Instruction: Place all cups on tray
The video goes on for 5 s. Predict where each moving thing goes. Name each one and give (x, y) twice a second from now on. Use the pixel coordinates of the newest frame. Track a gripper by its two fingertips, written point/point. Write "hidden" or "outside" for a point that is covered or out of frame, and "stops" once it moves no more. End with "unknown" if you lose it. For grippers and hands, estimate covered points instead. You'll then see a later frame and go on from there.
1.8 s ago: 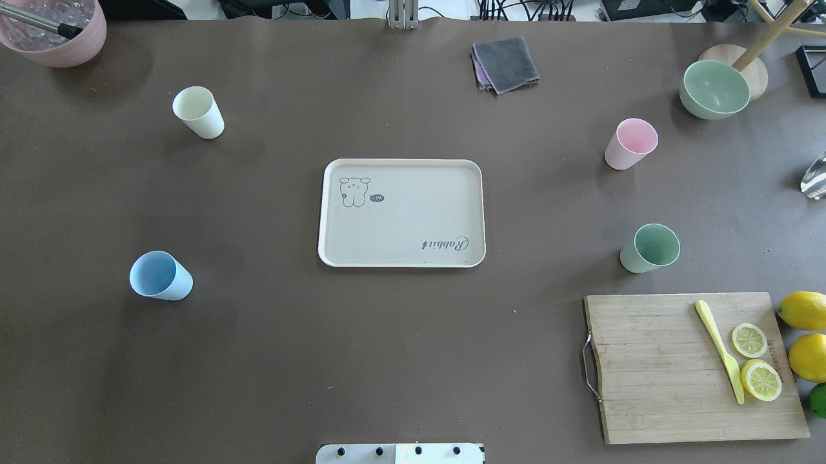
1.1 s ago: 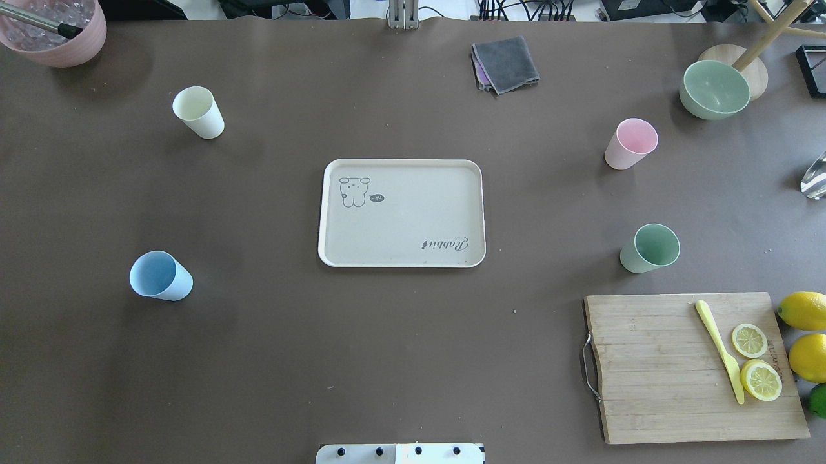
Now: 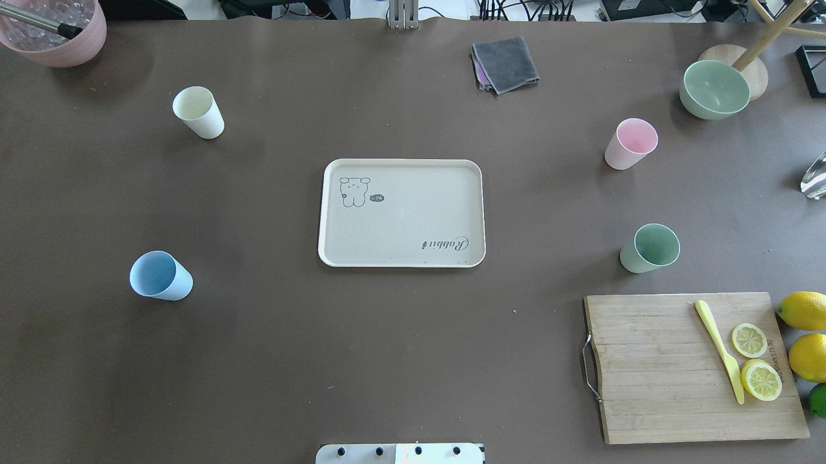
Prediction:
green cup: (650, 249) (650, 249) (650, 249) (650, 249) (650, 249) (650, 249) (650, 249) (643, 246) (611, 230) (542, 223) (490, 229)
blue cup: (160, 276) (160, 276) (160, 276) (160, 276) (160, 276) (160, 276) (160, 276) (160, 276) (160, 276) (160, 276) (181, 265)
robot's left gripper: outside outside outside outside outside outside outside outside (15, 240)/(65, 238) (95, 261)/(142, 261) (143, 268)/(169, 268)
robot's right gripper: outside outside outside (821, 195)/outside (717, 224)/(755, 217) (660, 252)/(699, 245) (650, 255)/(676, 251) (655, 249)/(656, 249) (603, 224)/(604, 224) (544, 227)/(545, 227) (505, 231)/(506, 231)

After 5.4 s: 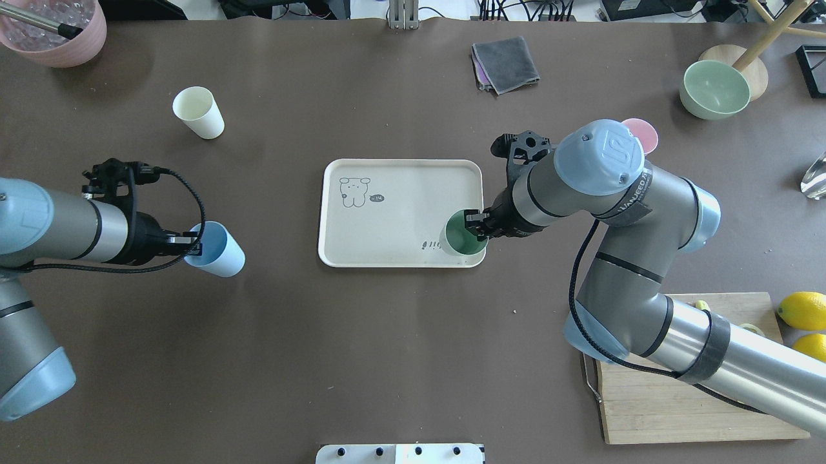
blue cup: (213, 249) (274, 234) (335, 220) (365, 212) stops
pink cup: (631, 143) (631, 143) (631, 143) (631, 143) (631, 143) (631, 143) (581, 139) (530, 136) (473, 150) (435, 171) (439, 174)
cream cup: (199, 112) (199, 112) (199, 112) (199, 112) (199, 112) (199, 112) (199, 112) (199, 112) (212, 107) (267, 112) (349, 147)
robot's left gripper: (196, 252)/(197, 252) (292, 212)/(294, 212) (344, 209)/(346, 209) (327, 192)/(355, 188) (212, 114)/(266, 112) (123, 69)/(179, 74) (120, 77)/(170, 84) (151, 102)/(193, 105) (180, 122)/(202, 123) (249, 110)/(250, 110) (335, 152)/(336, 152)
robot's right gripper: (481, 235)/(483, 236) (470, 228)/(485, 229) (513, 168)/(560, 174) (610, 129)/(657, 128) (651, 137)/(691, 136) (641, 150)/(676, 150) (628, 146)/(644, 147) (539, 135)/(540, 135) (465, 163)/(466, 163) (452, 173)/(455, 174) (452, 151)/(483, 158)

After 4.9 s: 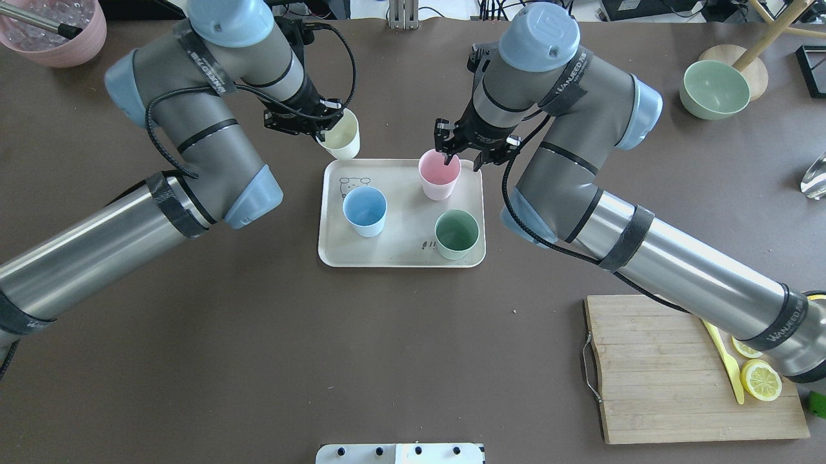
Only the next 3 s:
cream cup: (339, 133) (369, 175) stops
robot's left gripper: (318, 139)/(319, 139) (350, 180)/(352, 180) (245, 138)/(290, 138) (59, 126)/(107, 138) outside outside outside
robot's right gripper: (448, 163)/(471, 168) (489, 119)/(537, 132) (544, 106)/(591, 118) (645, 131)/(693, 134) (736, 164)/(785, 160) (786, 186)/outside (801, 194)/outside

